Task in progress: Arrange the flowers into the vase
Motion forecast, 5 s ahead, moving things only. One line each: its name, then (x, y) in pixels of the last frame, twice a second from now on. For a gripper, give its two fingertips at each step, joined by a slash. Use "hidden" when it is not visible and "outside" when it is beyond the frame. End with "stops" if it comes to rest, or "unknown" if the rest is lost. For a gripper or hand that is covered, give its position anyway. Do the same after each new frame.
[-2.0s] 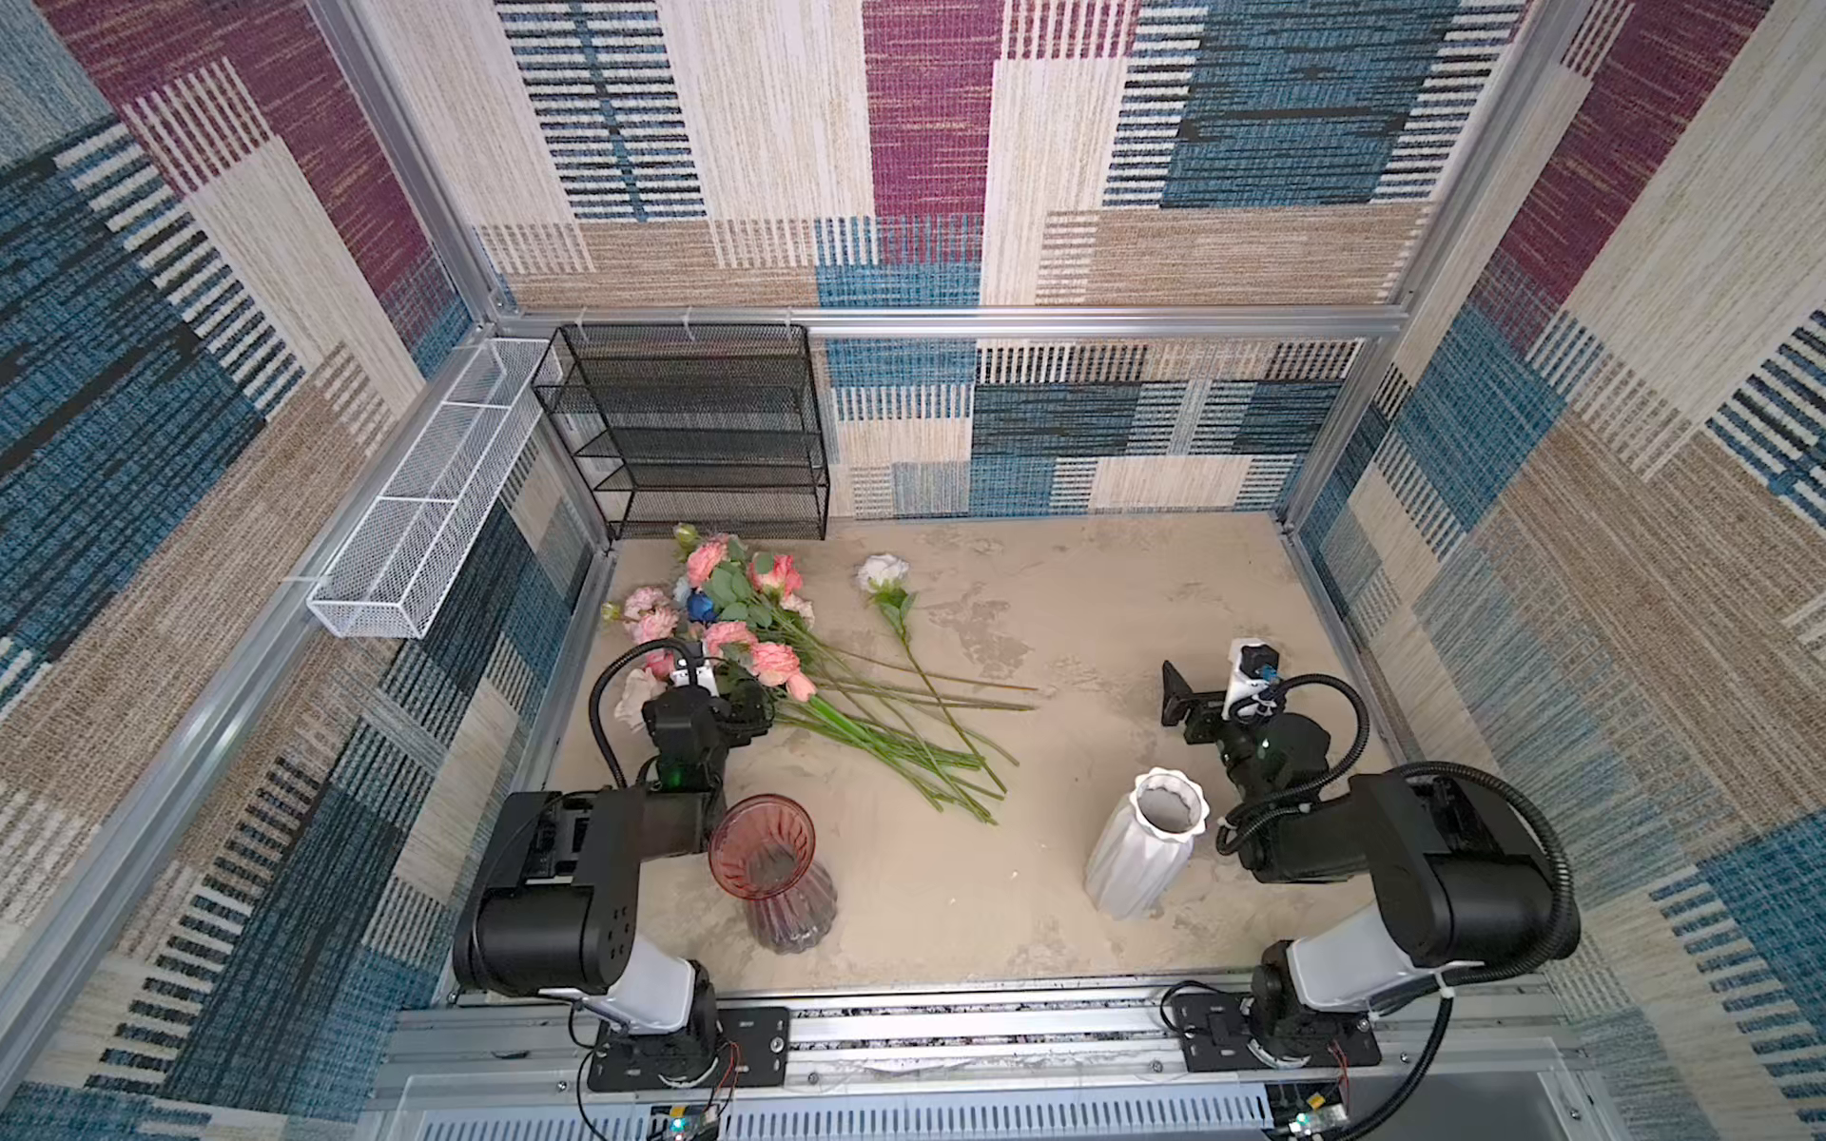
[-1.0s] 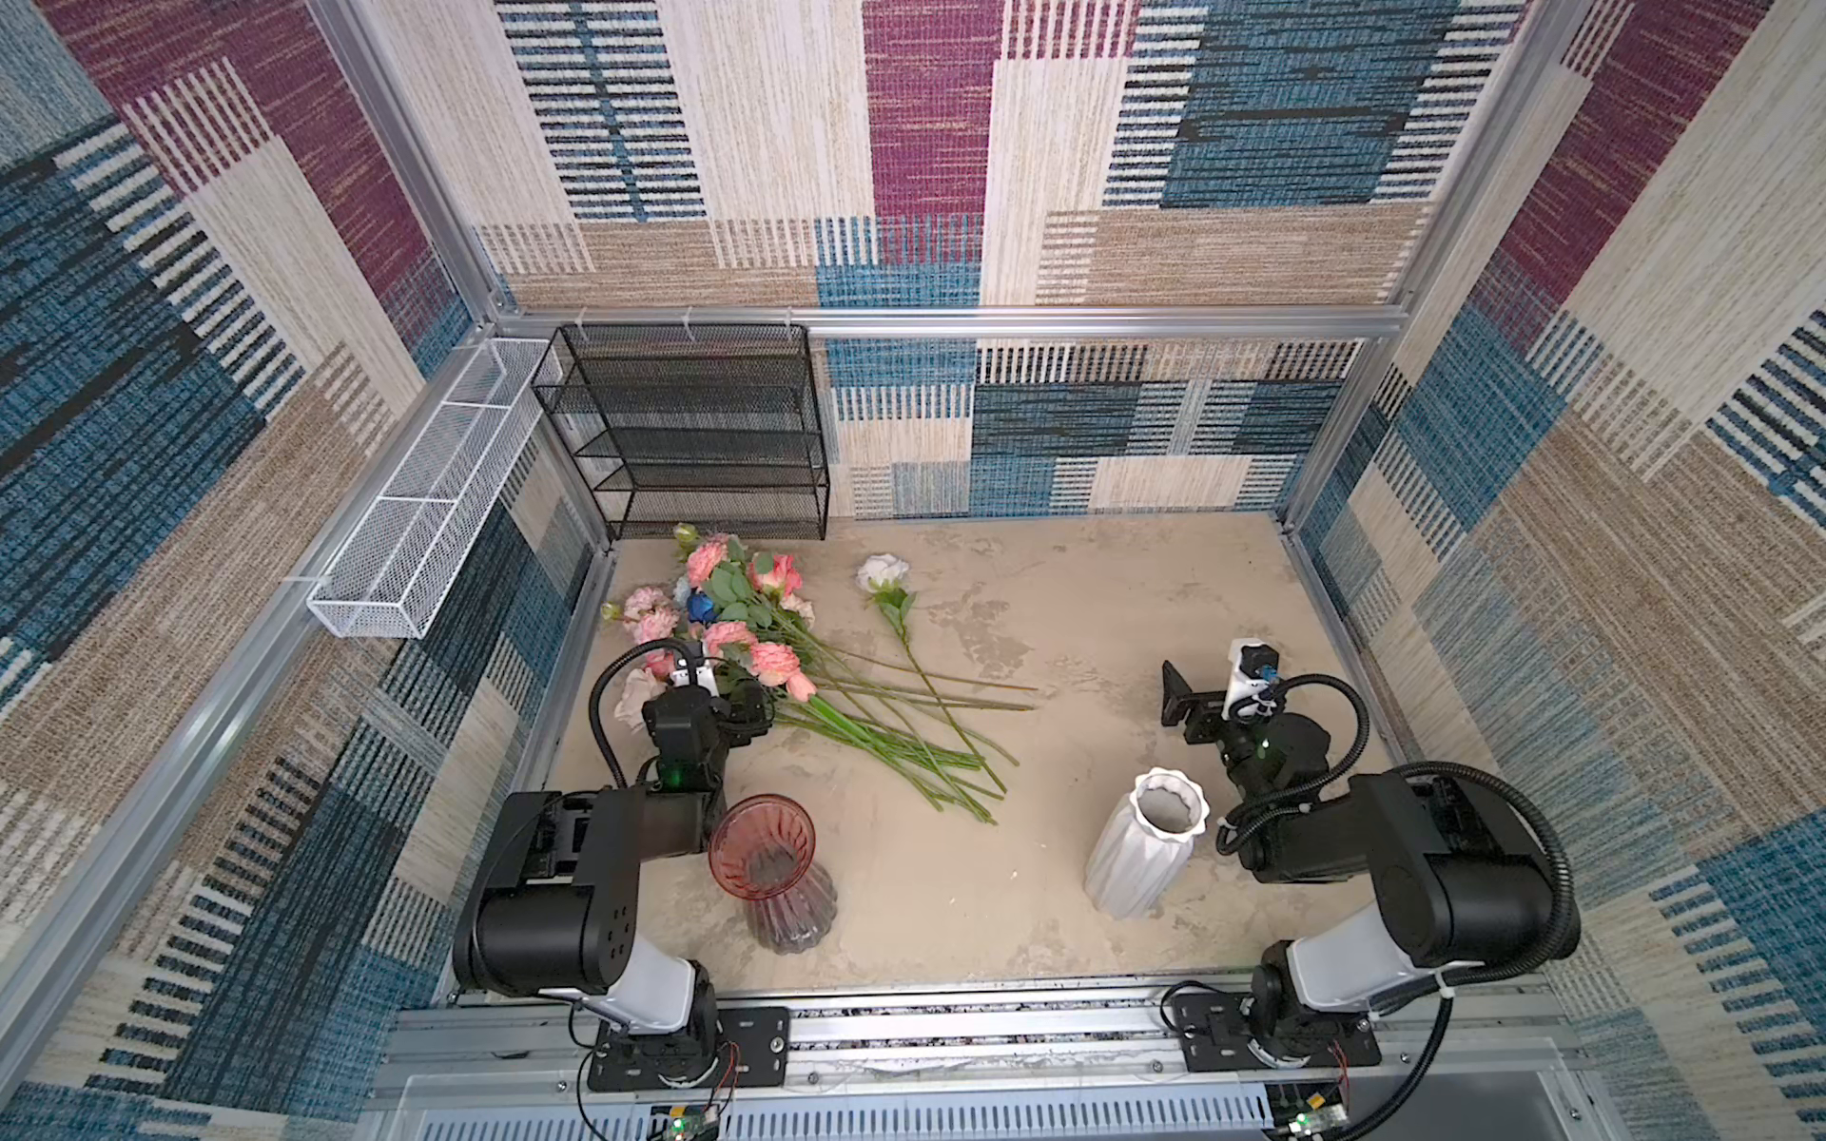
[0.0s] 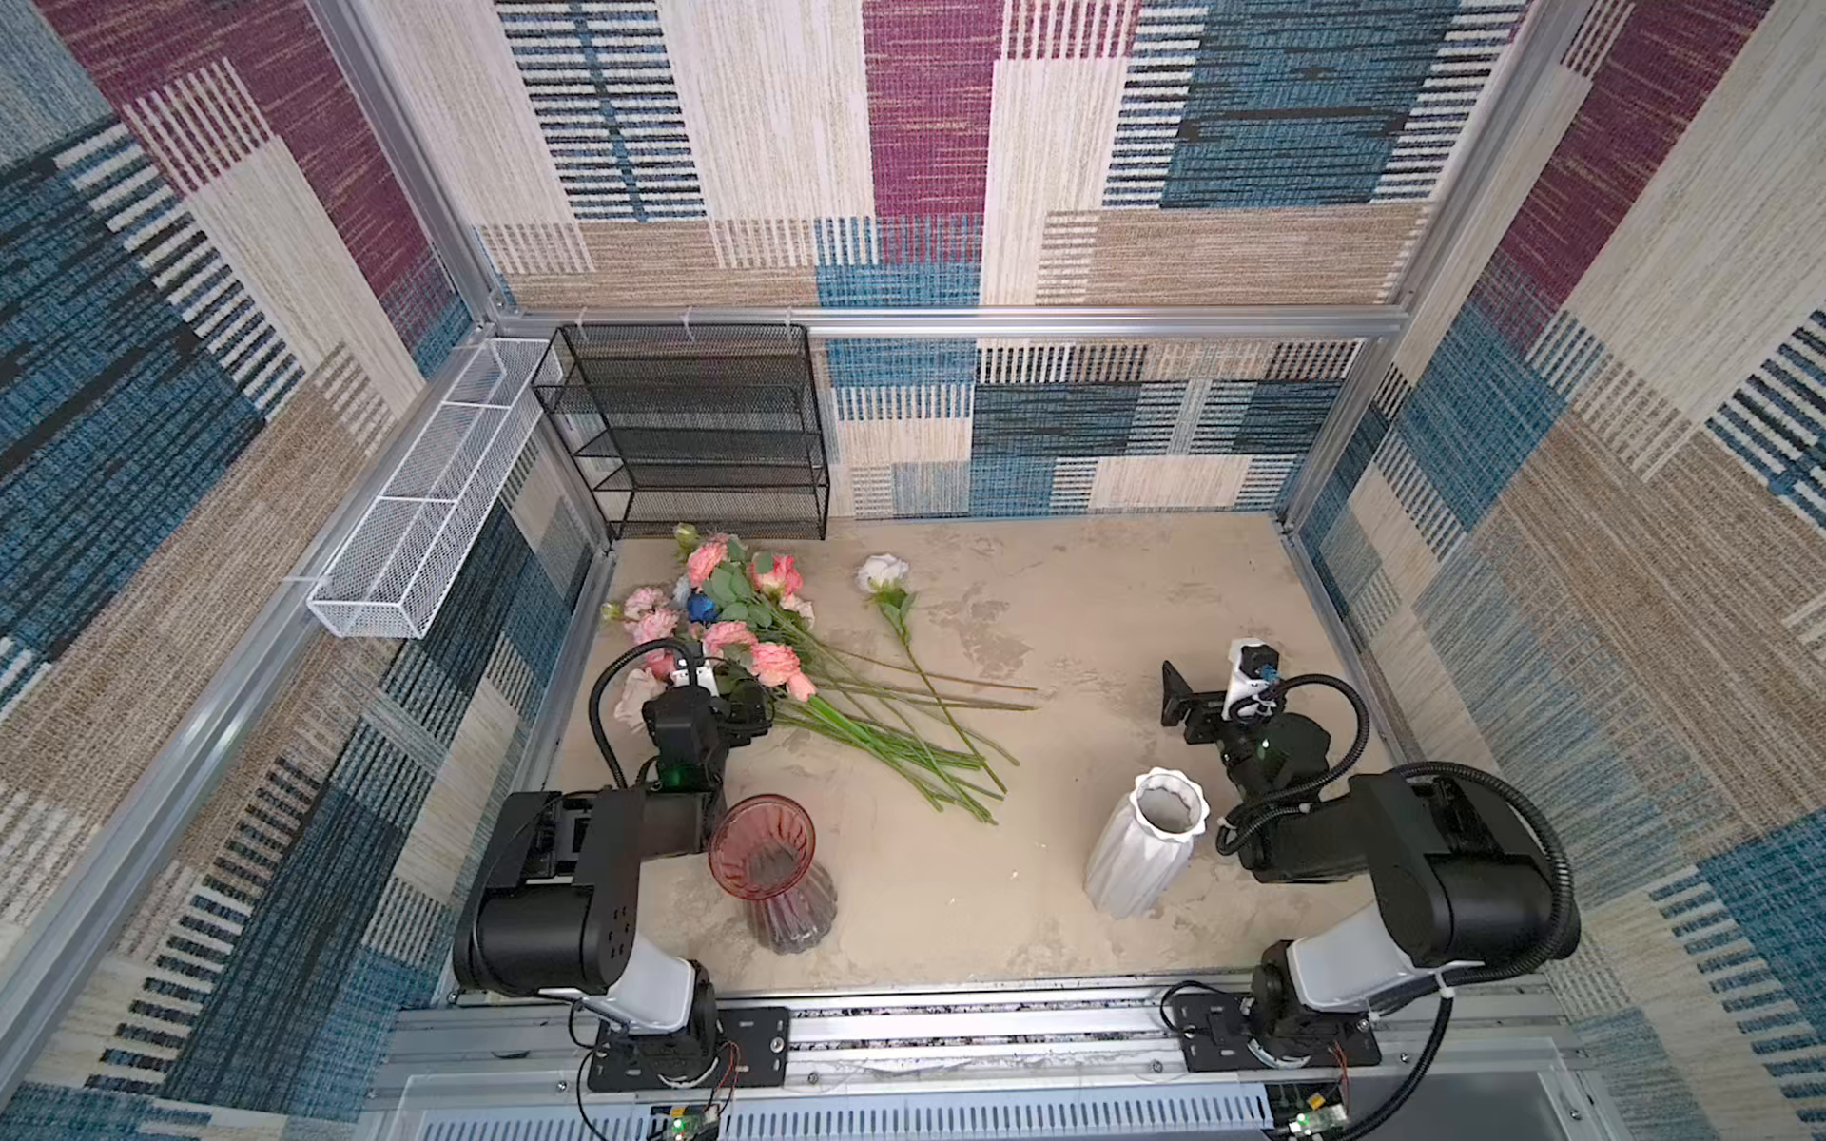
white ribbed vase: (1147, 841) (1147, 841) (1147, 841) (1147, 841) (1147, 841) (1147, 841) (1147, 841) (1147, 841) (1147, 847) (1138, 830) (1147, 759)
robot's left gripper: (677, 691)/(748, 681) (665, 671)/(738, 659) (624, 631)/(702, 609) (587, 606)/(647, 557) (674, 599)/(709, 566) (741, 658)/(786, 634) (761, 675)/(803, 653) stops
robot's right gripper: (1168, 663)/(1239, 659) (1172, 638)/(1244, 633) (1222, 581)/(1297, 599) (1243, 566)/(1295, 612) (1179, 579)/(1237, 613) (1135, 630)/(1207, 655) (1108, 723)/(1191, 736) (1093, 786)/(1180, 790) (1110, 792)/(1174, 794) (1102, 780)/(1161, 782) (1121, 689)/(1179, 695)

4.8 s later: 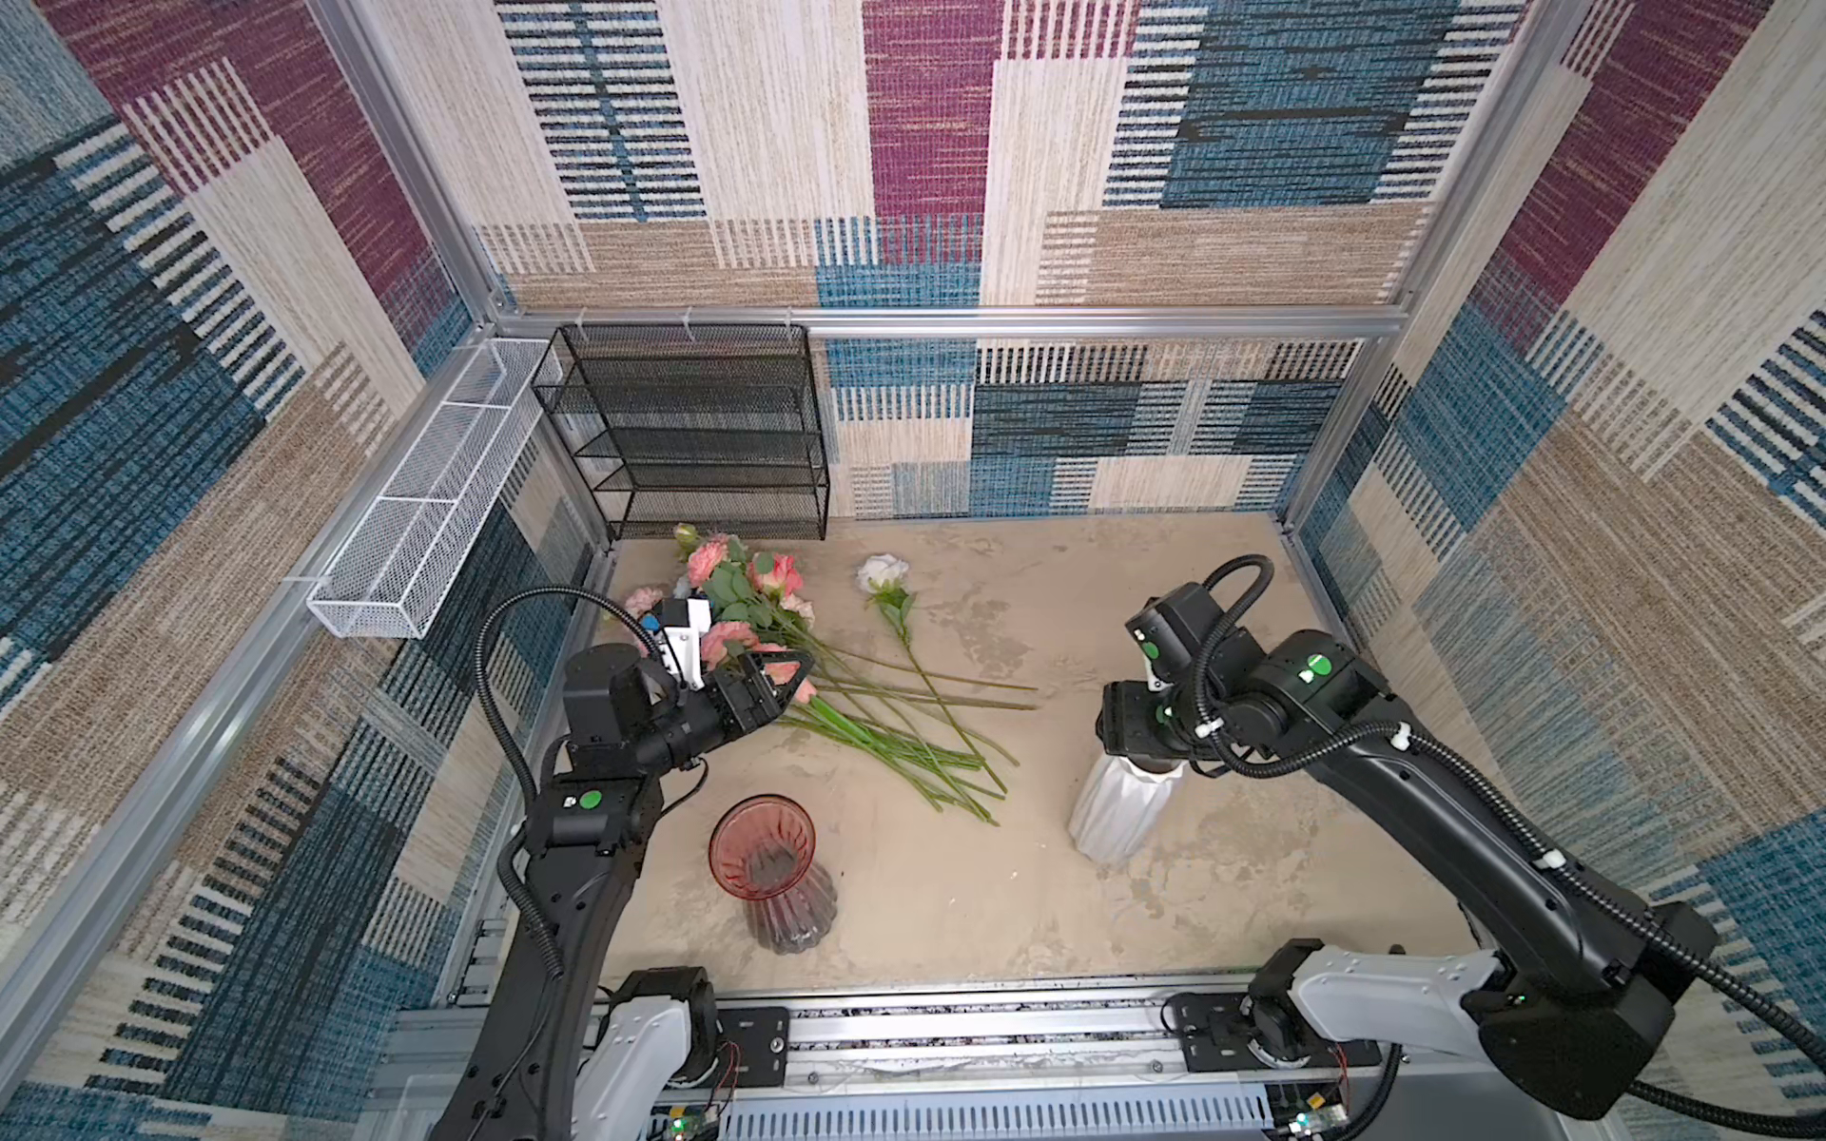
white ribbed vase: (1127, 790) (1186, 697) (1212, 639) stops
red glass vase: (773, 870) (773, 870) (773, 870) (773, 870) (773, 870) (773, 870) (773, 870) (773, 870) (773, 870) (786, 860) (867, 824)
robot's left gripper: (772, 680)/(810, 659) (776, 678)/(813, 658) (779, 678)/(815, 660) (779, 678)/(816, 660) (779, 675)/(815, 657) (753, 671)/(794, 648) (708, 681)/(759, 650) (696, 686)/(751, 656) (691, 685)/(747, 655) (693, 685)/(749, 655) (714, 688)/(766, 659)
robot's right gripper: (1102, 726)/(1160, 730) (1175, 614)/(1232, 625) (1196, 584)/(1248, 600) (1176, 561)/(1251, 585) (1209, 489)/(1290, 516) (980, 603)/(1042, 578) (806, 785)/(851, 713) (756, 833)/(787, 765) (756, 824)/(775, 786) (777, 803)/(779, 799) (872, 773)/(877, 766)

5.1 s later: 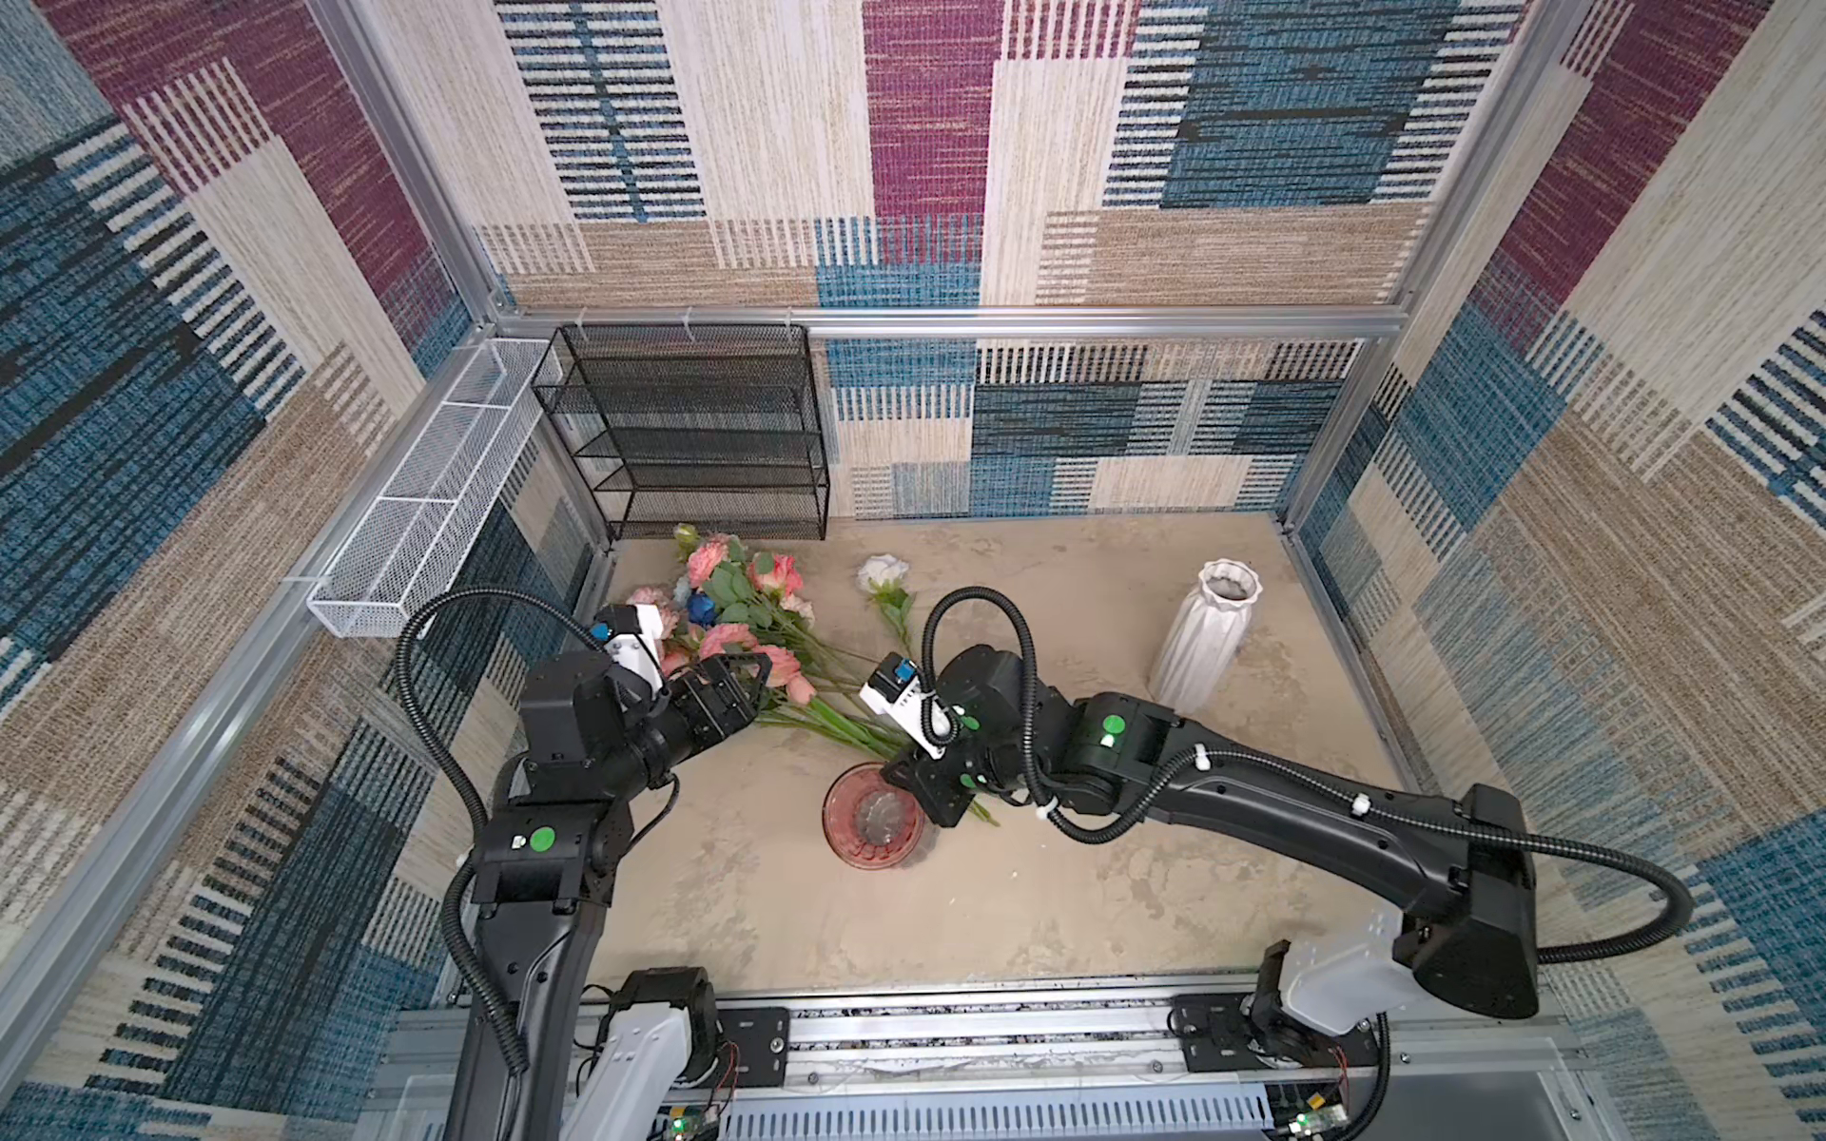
red glass vase: (879, 819) (961, 837) (1041, 819) (1055, 805) (1064, 738) (1048, 685) (1039, 669) (1013, 673) (993, 705) (982, 687) (970, 687)
blue rose: (819, 659) (819, 659) (819, 659) (818, 662) (813, 678) stops
pink two-bloom flower with bud: (807, 713) (807, 713) (807, 713) (806, 716) (797, 732) (784, 743) (779, 747) stops
white flower: (924, 665) (924, 665) (924, 665) (920, 671) (900, 702) (891, 715) (887, 719) stops
bunch of mixed pastel flowers: (776, 679) (776, 679) (776, 679) (775, 681) (771, 692) (764, 699) stops
robot's left gripper: (719, 688)/(769, 660) (814, 703)/(861, 685) (920, 685)/(966, 677) (967, 660)/(998, 653) (943, 737)/(969, 731) (919, 740)/(950, 734) (963, 686)/(989, 679) (920, 768)/(942, 762) (897, 711)/(932, 701) (857, 728)/(894, 716) (843, 726)/(883, 710)
robot's right gripper: (884, 775)/(889, 769) (972, 785)/(978, 780) (1062, 773)/(1069, 769) (1080, 763)/(1087, 760) (1091, 692)/(1099, 690) (1066, 626)/(1073, 624) (1069, 623)/(1076, 622) (1042, 622)/(1049, 620) (1016, 651)/(1022, 650) (1002, 636)/(1008, 635) (986, 624)/(1029, 618)

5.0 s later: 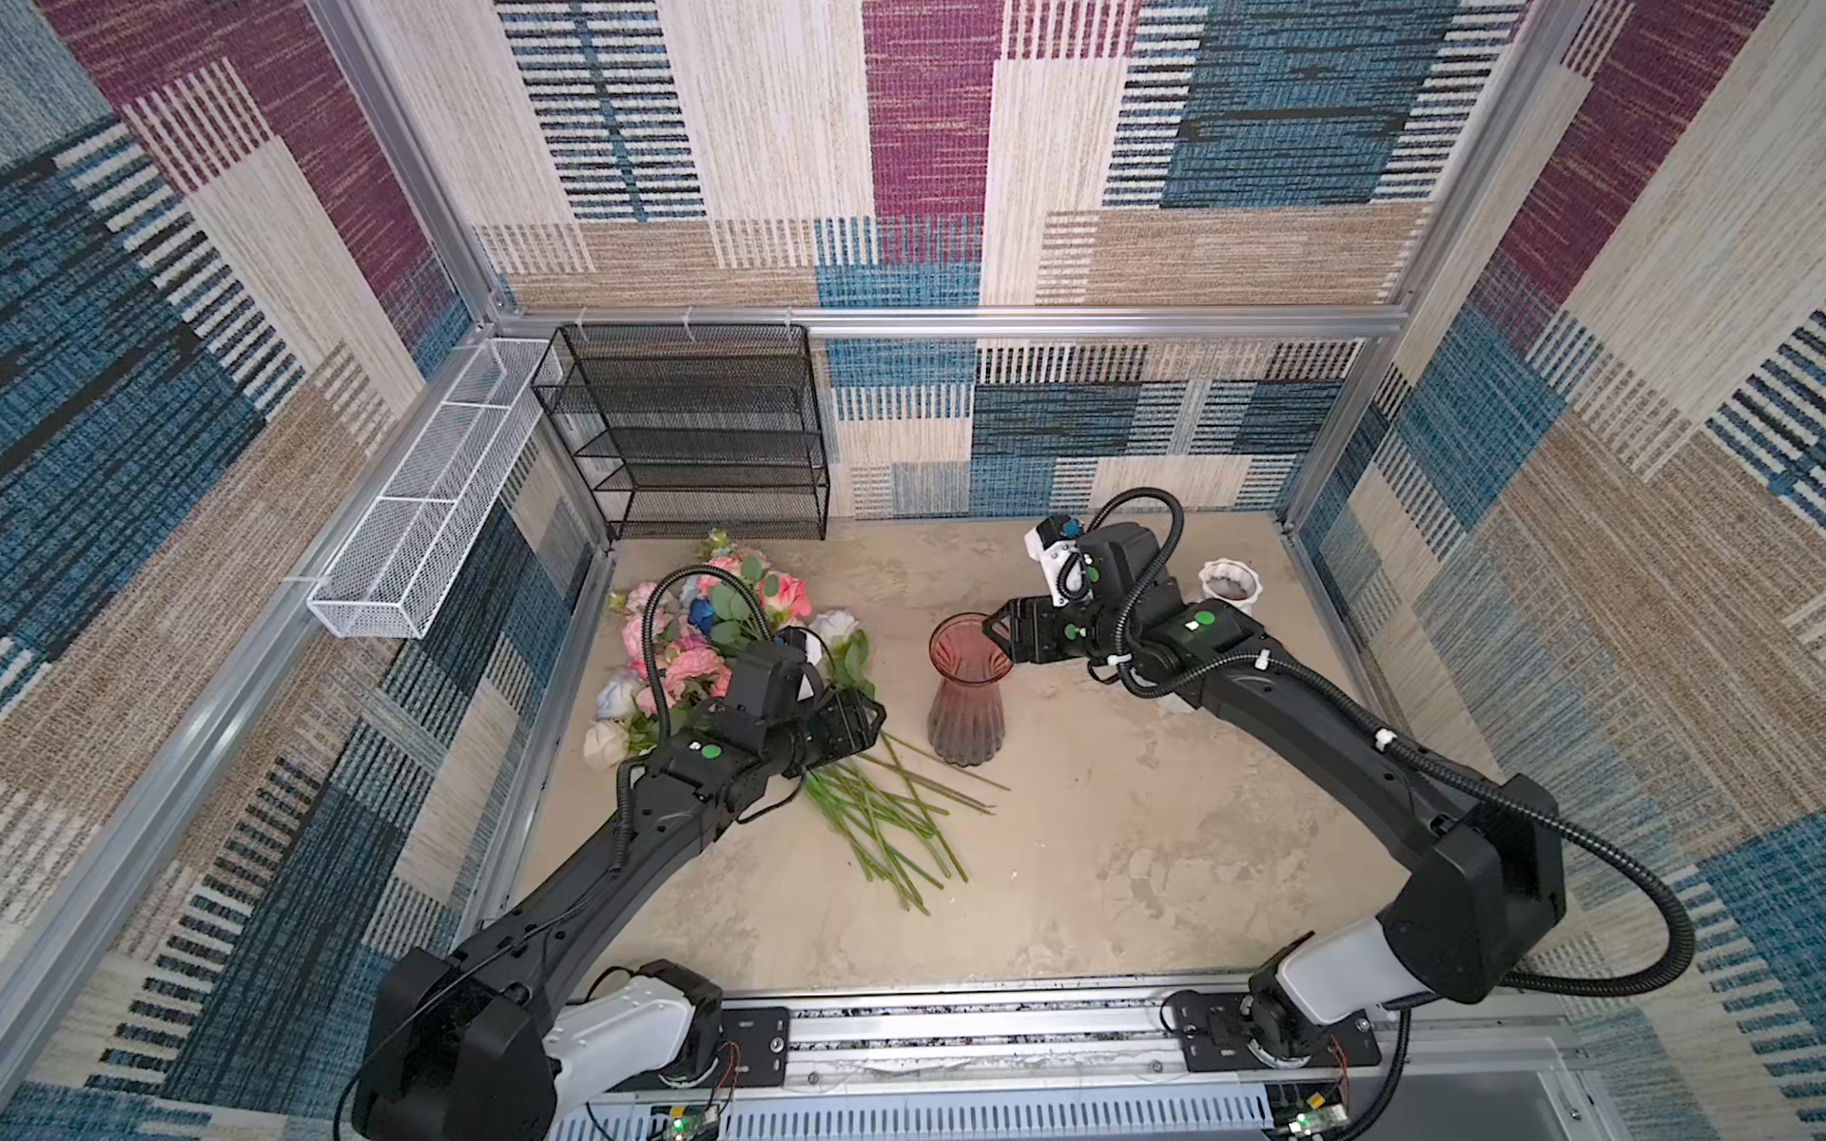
pink two-bloom flower with bud: (785, 676) (785, 676) (785, 676) (785, 676) (747, 609) (836, 501) (938, 401) (1048, 322) (1057, 325) (993, 395) (981, 447)
robot's left gripper: (843, 727)/(883, 711) (844, 718)/(871, 703) (789, 723)/(814, 706) (806, 710)/(815, 704) (782, 666)/(785, 664) (846, 564)/(848, 564) (921, 568)/(923, 569) (828, 542)/(879, 572) (743, 635)/(814, 639) (740, 688)/(810, 680) (749, 702)/(815, 685)
robot's right gripper: (985, 625)/(1027, 620) (1051, 605)/(1091, 601) (1079, 619)/(1118, 617) (1086, 617)/(1126, 616) (1082, 612)/(1131, 609) (946, 683)/(963, 644) (888, 690)/(891, 680) (931, 595)/(933, 591) (968, 491)/(972, 488) (950, 598)/(975, 585) (965, 616)/(1007, 596)

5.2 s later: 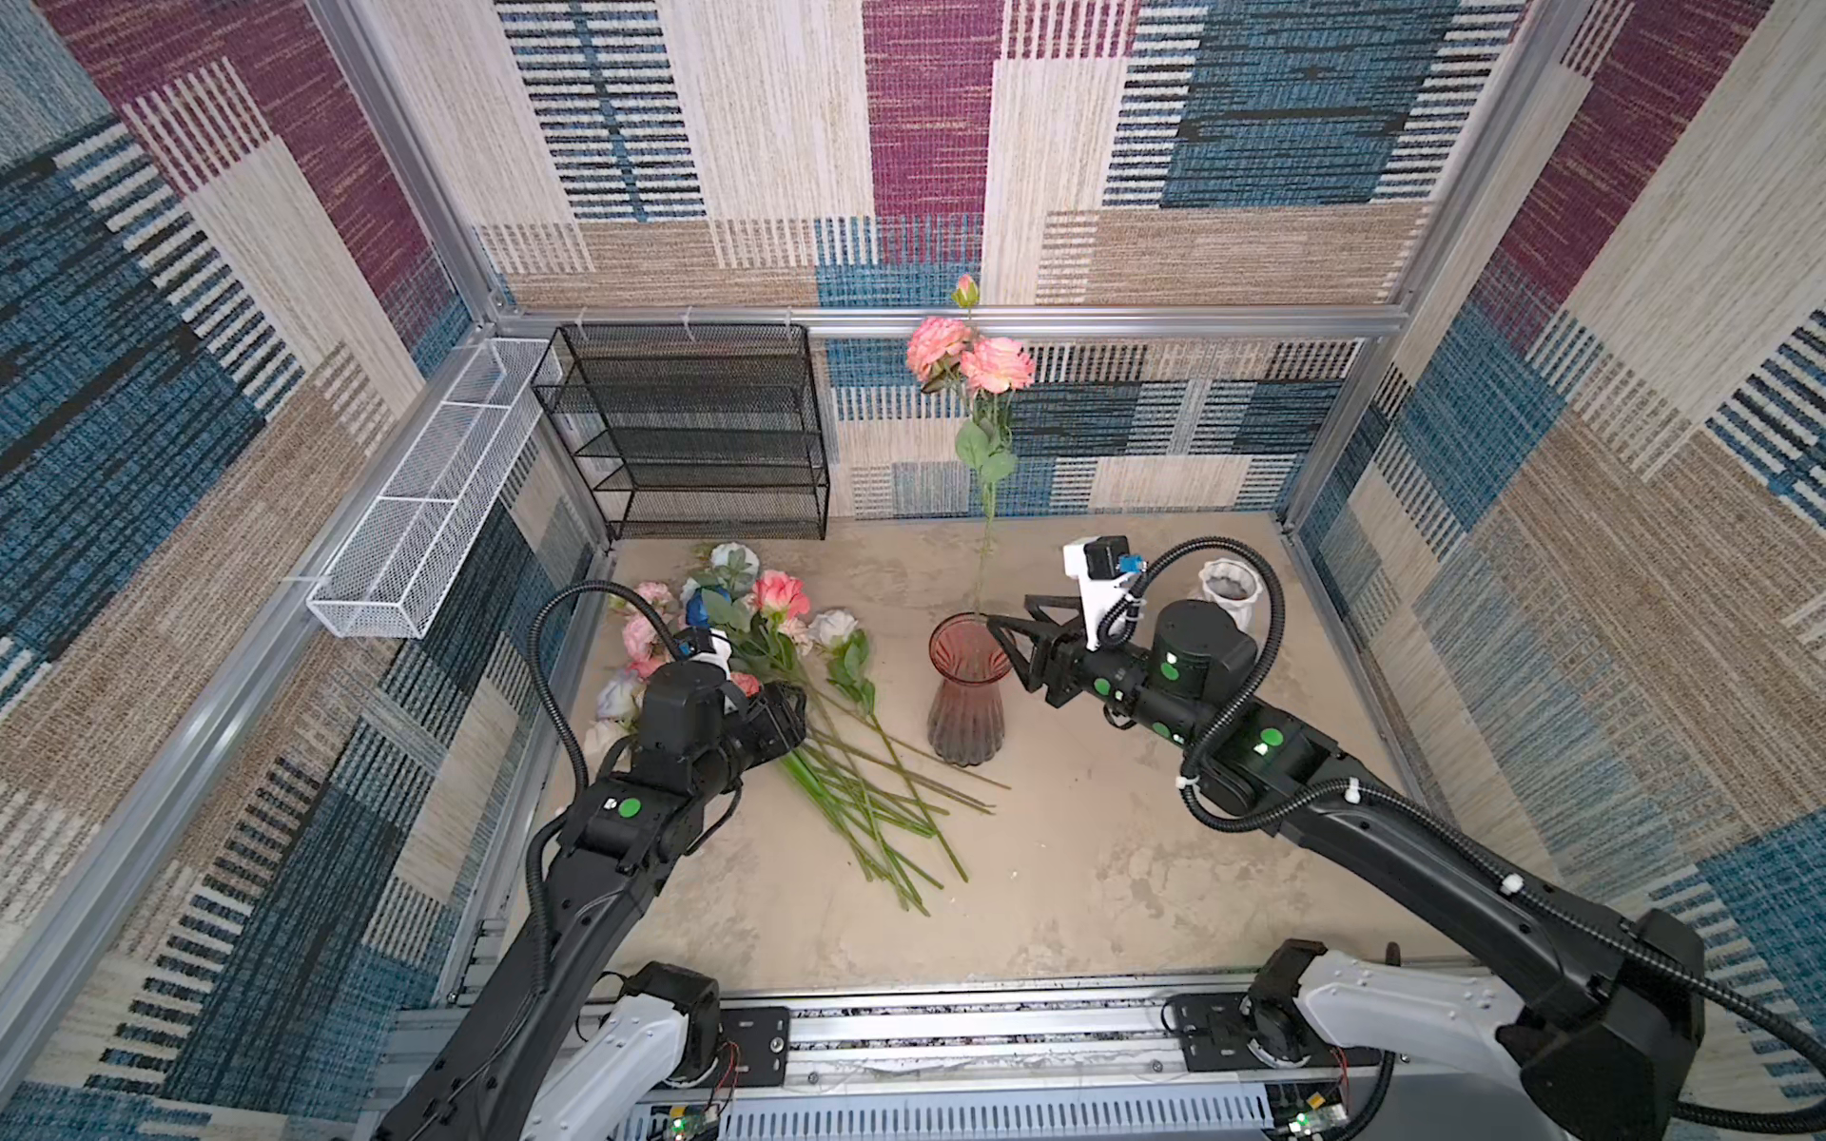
blue rose: (807, 690) (807, 690) (807, 690) (805, 690) (776, 628) (673, 519) (785, 353) (893, 348) (964, 479) (956, 511) (956, 511)
robot's left gripper: (760, 712)/(803, 694) (812, 717)/(831, 704) (814, 698)/(831, 685) (813, 695)/(819, 690) (793, 654)/(795, 653) (731, 569)/(733, 568) (835, 431)/(837, 431) (911, 427)/(913, 427) (959, 520)/(969, 523) (913, 522)/(962, 531) (814, 658)/(855, 649)
robot's right gripper: (990, 621)/(1024, 603) (1025, 652)/(1052, 637) (1050, 653)/(1077, 639) (1051, 651)/(1078, 639) (1050, 651)/(1080, 639) (1050, 652)/(1086, 636) (1060, 648)/(1096, 632) (1070, 647)/(1105, 632) (1062, 658)/(1098, 643) (1062, 660)/(1102, 643) (1057, 680)/(1095, 665)

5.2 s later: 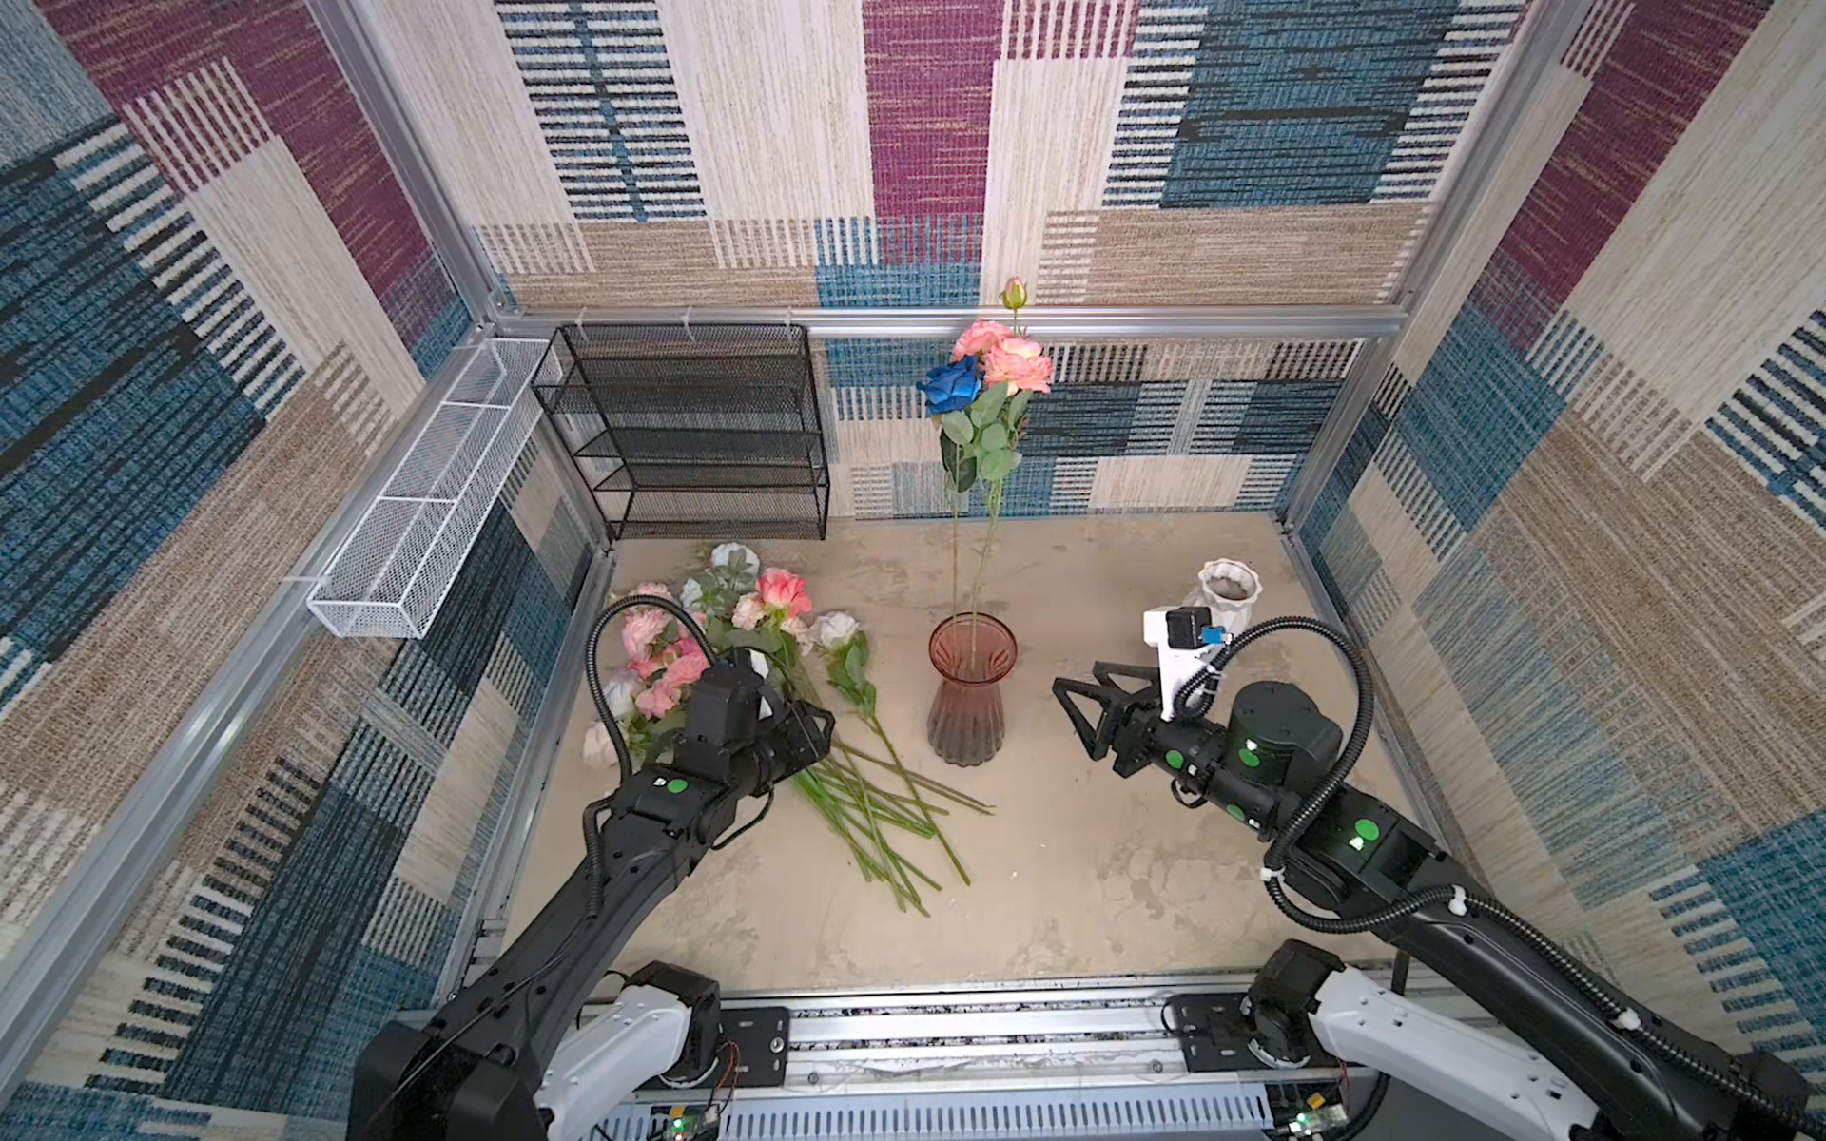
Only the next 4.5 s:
pink two-bloom flower with bud: (770, 756) (770, 756) (770, 756) (770, 756) (773, 754) (750, 723) (752, 638) (795, 586) (854, 542) (939, 491)
robot's left gripper: (804, 733)/(833, 717) (794, 785)/(810, 771) (783, 795)/(802, 778) (789, 789)/(796, 784) (786, 788)/(793, 781) (776, 755)/(778, 753) (766, 678)/(769, 676) (841, 630)/(843, 630) (861, 628)/(864, 633) (788, 614)/(824, 644)
robot's right gripper: (1055, 684)/(1093, 669) (1055, 689)/(1092, 674) (1054, 688)/(1091, 674) (1050, 684)/(1087, 670) (1049, 684)/(1087, 670) (1048, 685)/(1086, 671) (1023, 688)/(1056, 663) (878, 751)/(892, 710) (856, 717)/(856, 715) (926, 663)/(928, 659)

